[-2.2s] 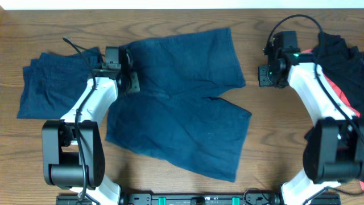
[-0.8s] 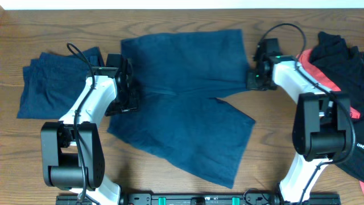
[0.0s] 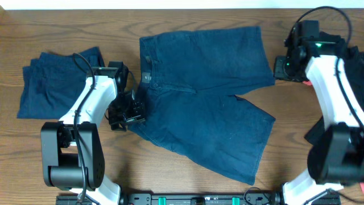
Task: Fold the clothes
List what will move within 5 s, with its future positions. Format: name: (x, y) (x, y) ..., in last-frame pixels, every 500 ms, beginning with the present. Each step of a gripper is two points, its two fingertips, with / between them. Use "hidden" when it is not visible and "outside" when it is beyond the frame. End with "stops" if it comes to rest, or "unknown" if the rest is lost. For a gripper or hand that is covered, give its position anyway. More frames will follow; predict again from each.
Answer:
navy blue shorts: (205, 102) (205, 102) (206, 101) (209, 100) (209, 100) (209, 99) (209, 98) (208, 97) (200, 96) (189, 96) (187, 88)
robot's left gripper: (127, 128)/(145, 123) (135, 131)/(142, 128) (143, 128)/(144, 128) (146, 123)/(147, 122) (146, 123)/(147, 122) (146, 122)/(147, 122) (146, 122)/(147, 122) (146, 123)/(147, 122) (141, 129)/(142, 129) (139, 145)/(140, 145) (128, 102)/(128, 101)
robot's right gripper: (278, 73)/(288, 75) (271, 98)/(280, 99) (246, 119)/(254, 122) (238, 148)/(246, 153) (232, 163)/(239, 178) (235, 168)/(240, 183) (237, 166)/(240, 179) (237, 169)/(237, 169) (253, 151)/(253, 151) (264, 122)/(264, 122) (249, 64)/(249, 64)

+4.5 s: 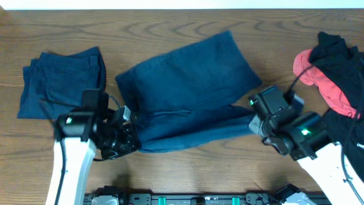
navy blue shorts: (189, 96) (187, 88) (183, 82) (180, 78) (177, 75) (177, 75) (178, 75) (179, 77) (183, 83) (185, 93) (185, 96)
robot's left gripper: (139, 145)/(140, 145) (128, 102)/(128, 101) (123, 88)/(123, 88) (116, 72)/(118, 70) (98, 65)/(107, 56) (127, 75)/(139, 70) (131, 89)/(142, 84) (130, 92)/(142, 87) (132, 98)/(142, 94) (133, 117)/(142, 114) (127, 106)/(140, 102)
robot's right gripper: (264, 122)/(264, 122) (249, 64)/(249, 64) (228, 53)/(228, 53) (219, 42)/(221, 42) (227, 43)/(254, 45) (231, 72)/(257, 74) (228, 87)/(251, 89) (234, 91)/(243, 91) (249, 101)/(249, 101) (260, 106)/(260, 106) (254, 90)/(269, 95)

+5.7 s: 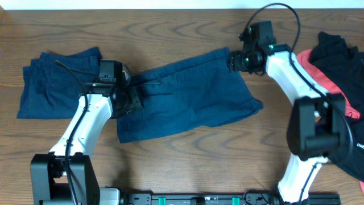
navy blue shorts: (187, 97) (187, 97) (187, 97) (187, 97) (187, 97) (187, 97) (187, 97) (187, 97) (189, 91) stops
robot's left gripper: (129, 105)/(141, 100) (129, 108)/(142, 103) (129, 108)/(142, 103) (129, 107)/(142, 103) (129, 107)/(142, 103) (129, 107)/(142, 103) (129, 107)/(142, 103) (129, 107)/(142, 103) (129, 107)/(141, 103) (129, 112)/(141, 107) (129, 112)/(141, 107)
robot's right gripper: (228, 62)/(244, 63) (225, 55)/(238, 55) (223, 59)/(232, 58) (223, 57)/(232, 56) (224, 53)/(233, 53) (221, 57)/(230, 57) (223, 60)/(233, 59) (228, 59)/(228, 59) (228, 42)/(228, 42) (214, 37)/(214, 37) (207, 46)/(226, 42)

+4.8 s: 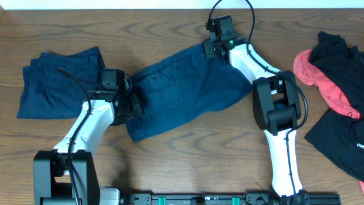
navy blue shorts: (189, 89) (189, 88) (188, 88) (189, 89) (190, 91) (191, 92) (191, 92) (195, 94) (186, 99) (176, 103) (163, 106)
robot's left gripper: (129, 112)/(141, 108) (129, 109)/(141, 104) (128, 97)/(141, 93) (129, 87)/(141, 83) (124, 91)/(137, 85) (111, 96)/(133, 87) (127, 104)/(140, 98) (138, 110)/(139, 110) (139, 102)/(140, 101) (140, 91)/(140, 91) (139, 90)/(140, 90)
robot's right gripper: (205, 47)/(217, 44) (233, 38)/(245, 36) (240, 80)/(247, 80) (247, 98)/(250, 97) (251, 112)/(252, 112) (247, 97)/(251, 97) (248, 92)/(252, 93) (234, 84)/(236, 84) (194, 92)/(194, 92) (165, 116)/(165, 116) (143, 121)/(144, 121)

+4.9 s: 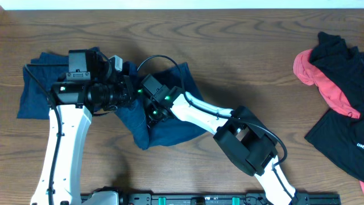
navy blue shorts: (162, 106) (166, 103) (169, 100) (172, 99) (175, 97) (177, 97) (177, 96) (186, 94) (197, 91) stops
robot's left gripper: (139, 90)/(140, 90) (138, 87)/(139, 87) (146, 79)/(146, 79) (174, 75)/(175, 75) (188, 83)/(188, 83) (182, 79)/(190, 78) (152, 73)/(161, 71) (151, 106)/(159, 104) (163, 132)/(172, 130) (156, 78)/(168, 78) (151, 81)/(162, 80)
robot's right gripper: (141, 122)/(142, 121) (178, 99)/(181, 98) (218, 100)/(220, 99) (209, 109)/(211, 109) (205, 112)/(207, 111) (216, 106)/(220, 105) (203, 81)/(210, 79) (194, 123)/(198, 121) (217, 99)/(225, 97) (221, 74)/(231, 72) (203, 84)/(213, 82)

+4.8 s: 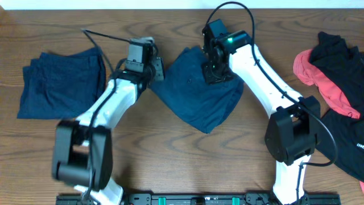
navy blue shorts: (199, 90) (199, 94) (200, 98) (200, 101) (200, 101) (200, 103) (142, 88) (93, 68) (76, 63) (71, 66) (69, 70)
robot's left gripper: (150, 64)/(163, 63) (152, 104)/(159, 104) (160, 118)/(166, 116) (150, 97)/(172, 93) (163, 103)/(182, 101) (176, 109)/(177, 109) (118, 93)/(119, 93) (65, 67)/(66, 67) (49, 68)/(50, 68) (29, 65)/(31, 65) outside/(29, 71)
robot's right gripper: (209, 81)/(218, 79) (206, 100)/(216, 98) (212, 104)/(221, 101) (212, 103)/(222, 101) (212, 103)/(222, 101) (214, 104)/(223, 102) (222, 85)/(234, 83) (225, 85)/(237, 83) (225, 86)/(237, 84) stops

